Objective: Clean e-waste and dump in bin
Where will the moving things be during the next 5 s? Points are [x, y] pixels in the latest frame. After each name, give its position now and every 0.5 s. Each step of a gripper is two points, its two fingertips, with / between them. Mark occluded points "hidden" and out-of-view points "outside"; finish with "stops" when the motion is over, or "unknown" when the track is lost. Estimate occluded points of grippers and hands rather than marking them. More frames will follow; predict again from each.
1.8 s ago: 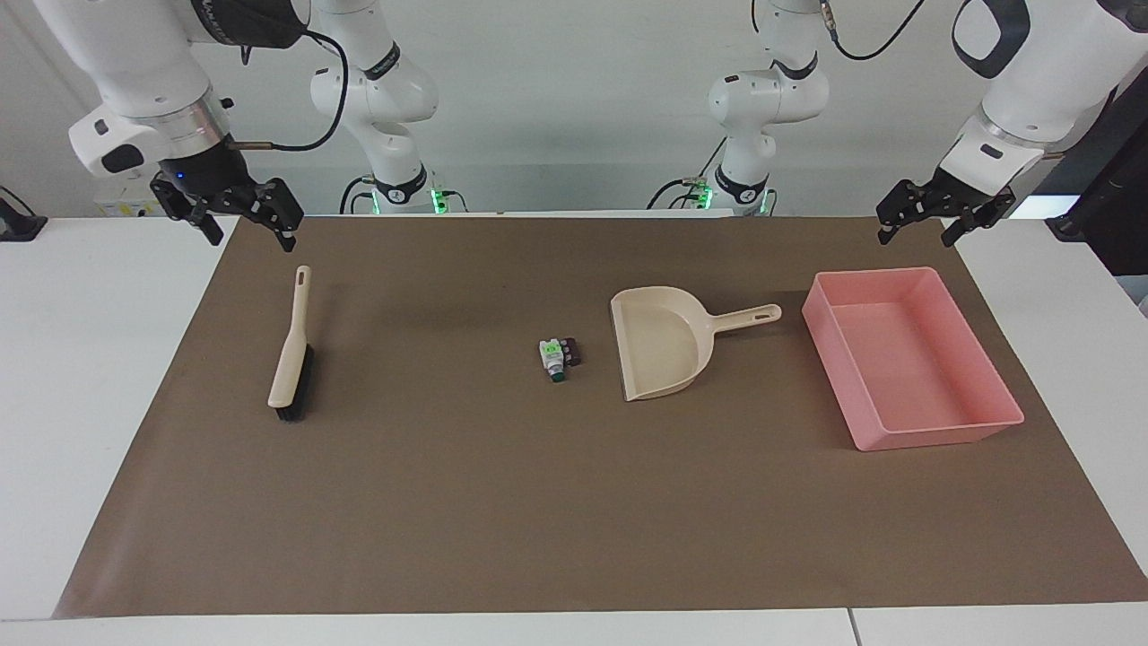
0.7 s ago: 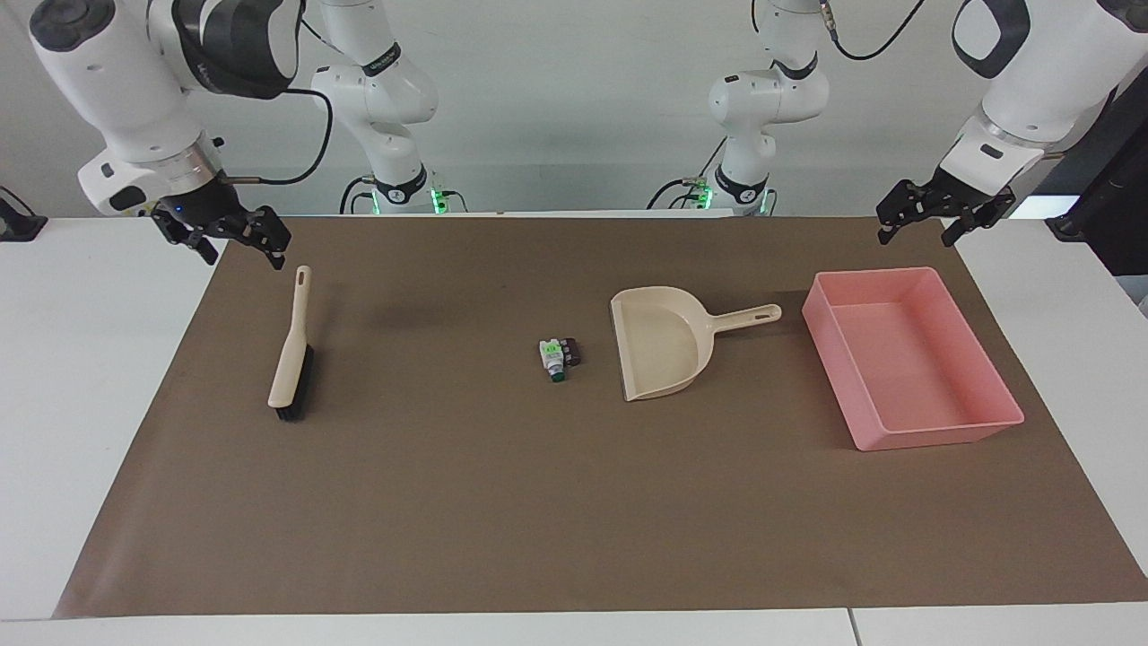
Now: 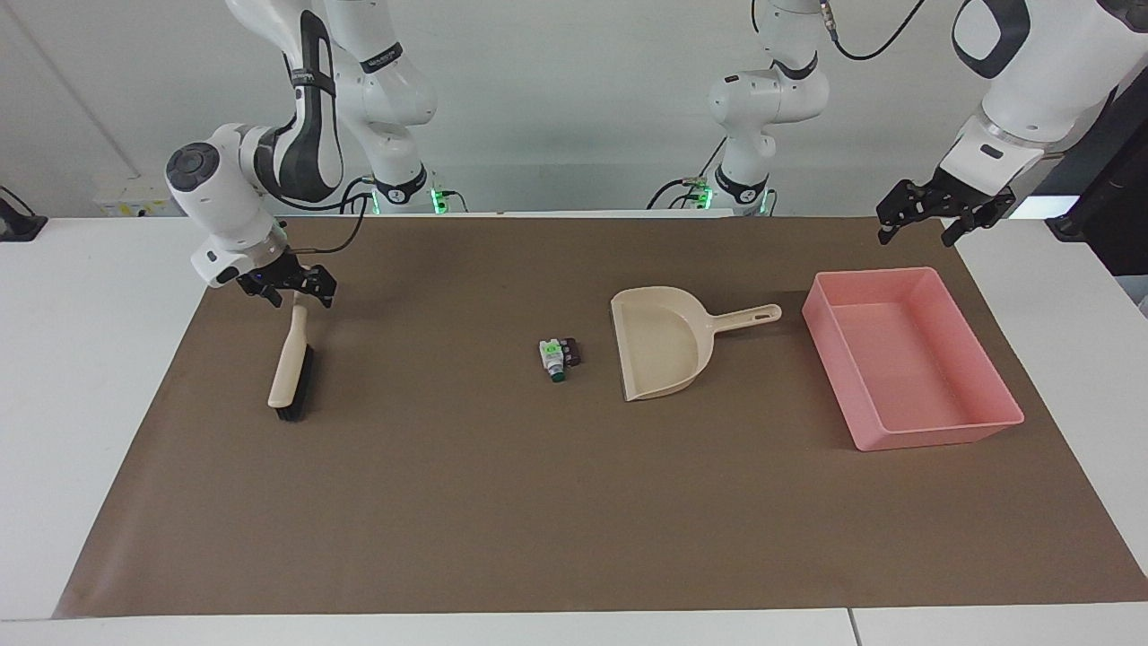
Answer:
beige hand brush: [292, 348] [292, 348] [292, 348] [289, 347] [345, 338] [411, 328] [456, 323] [485, 323] [495, 326] [504, 334] [532, 337]
robot's left gripper: [887, 238]/[947, 240] [888, 238]/[947, 239] [883, 237]/[943, 242] [842, 252]/[899, 281] [807, 281]/[838, 322] [760, 293]/[778, 334] [735, 296]/[750, 335] [719, 297]/[733, 333] [720, 311]/[725, 325] [719, 310]/[723, 324] [723, 301]/[729, 315]
robot's right gripper: [280, 304]/[327, 304] [282, 311]/[324, 313] [289, 312]/[318, 313] [300, 311]/[312, 312] [318, 302]/[332, 302] [411, 284]/[424, 284] [456, 274]/[469, 275] [481, 283]/[494, 283] [486, 285]/[498, 285] [490, 294]/[503, 294] [517, 301]/[529, 300]

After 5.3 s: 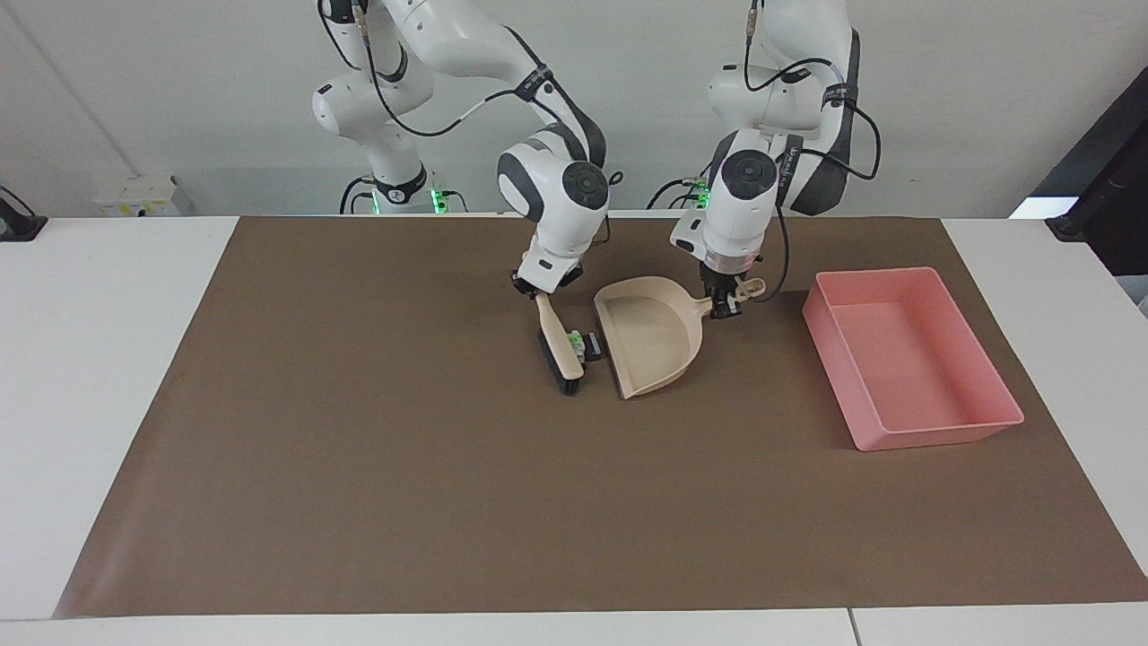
beige hand brush: [556, 334] [592, 324] [626, 312] [605, 301] [548, 297] [410, 313] [301, 329] [277, 351] stops
beige dustpan: [664, 332] [662, 334] [664, 334] [671, 334] [684, 330] [728, 332] [832, 347] [931, 340] [987, 333] [1006, 320] [1011, 305]
small push-button switch: [581, 348] [618, 339] [666, 333] [670, 333] [684, 331] [729, 331] [831, 342] [933, 333] [976, 329] [914, 356] [872, 376]
robot's left gripper: [710, 302]/[716, 315] [708, 306]/[713, 320] [709, 308]/[714, 322] [713, 315]/[717, 329] [733, 324]/[735, 338] [775, 320]/[780, 336] [882, 330]/[891, 346] [993, 308]/[1004, 323] [1057, 289]/[1069, 305] [1075, 257]/[1089, 273] [1067, 245]/[1082, 259]
robot's right gripper: [532, 297]/[544, 295] [572, 288]/[584, 284] [618, 273]/[630, 269] [597, 260]/[610, 258] [550, 255]/[563, 255] [410, 261]/[424, 262] [296, 281]/[310, 282] [288, 309]/[302, 309] [290, 305]/[303, 305] [284, 309]/[304, 308] [237, 315]/[289, 315]

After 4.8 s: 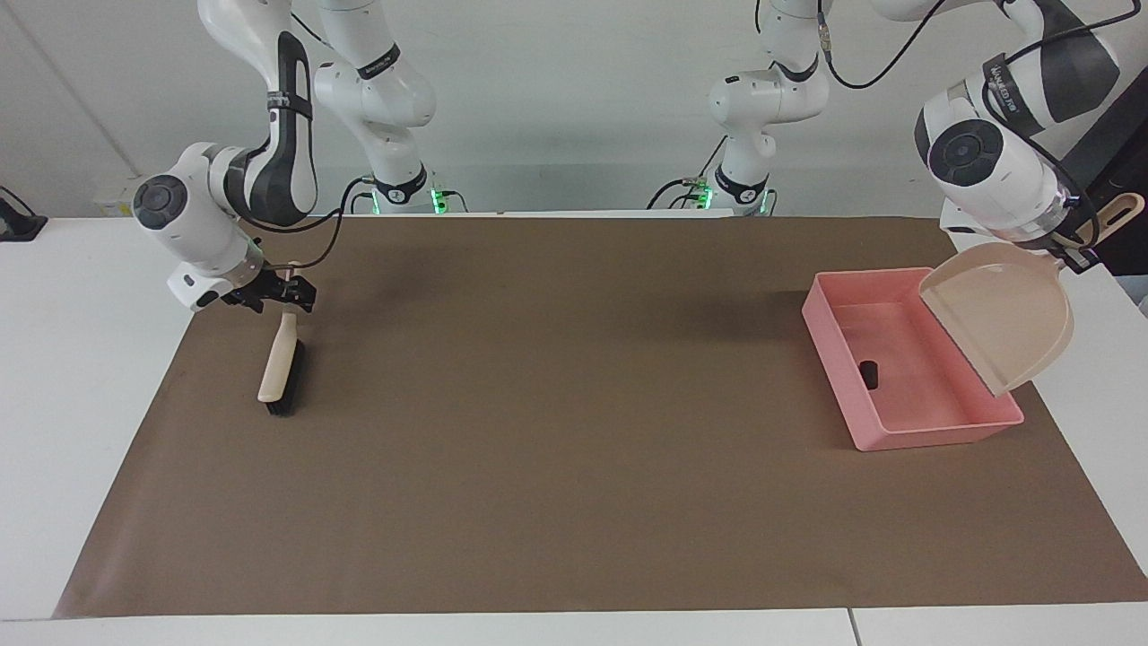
beige dustpan: [1012, 307] [1010, 303] [983, 312] [884, 342] [762, 360] [714, 364] stops
robot's left gripper: [1072, 243]/[1087, 258] [1069, 238]/[1083, 253] [1045, 247]/[1060, 262] [963, 303]/[974, 319] [811, 331]/[817, 346] [767, 345]/[771, 359] [757, 337]/[763, 367] [800, 327]/[820, 370] [866, 308]/[902, 351] [877, 264]/[936, 291] [875, 236]/[936, 240]
robot's right gripper: [264, 309]/[307, 309] [208, 304]/[268, 307] [194, 220]/[257, 232] [214, 229]/[276, 243] [219, 231]/[282, 242] stops

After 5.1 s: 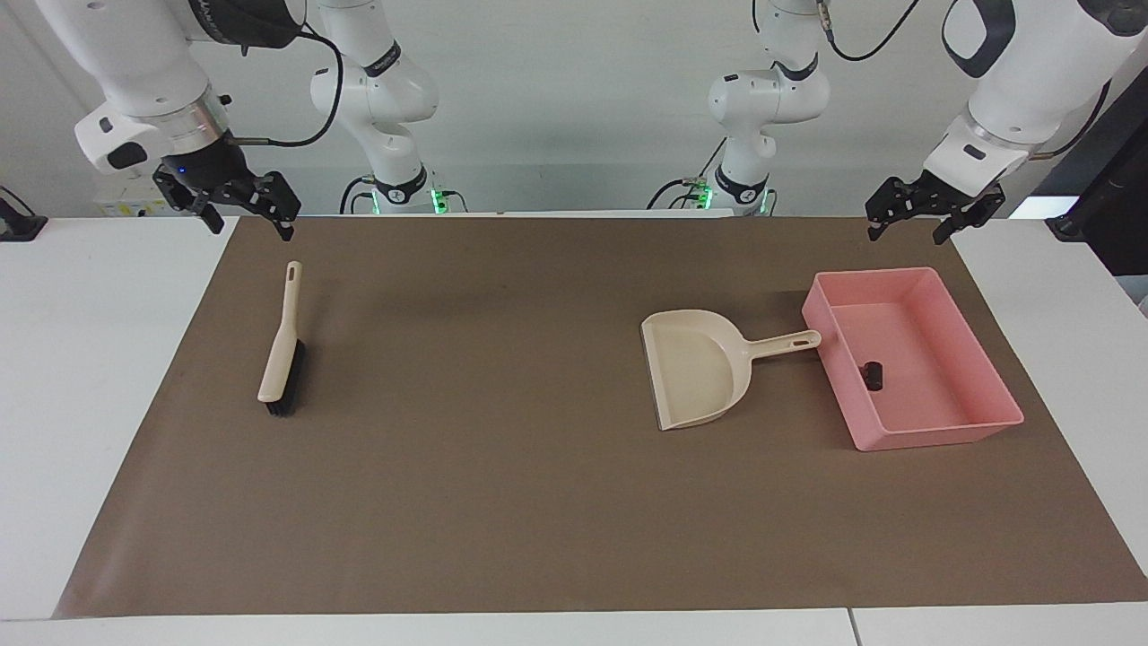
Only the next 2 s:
robot's left gripper: [878, 234]/[939, 236] [893, 225]/[955, 227] [888, 225]/[948, 224] [901, 235]/[962, 233] [899, 238]/[959, 236]

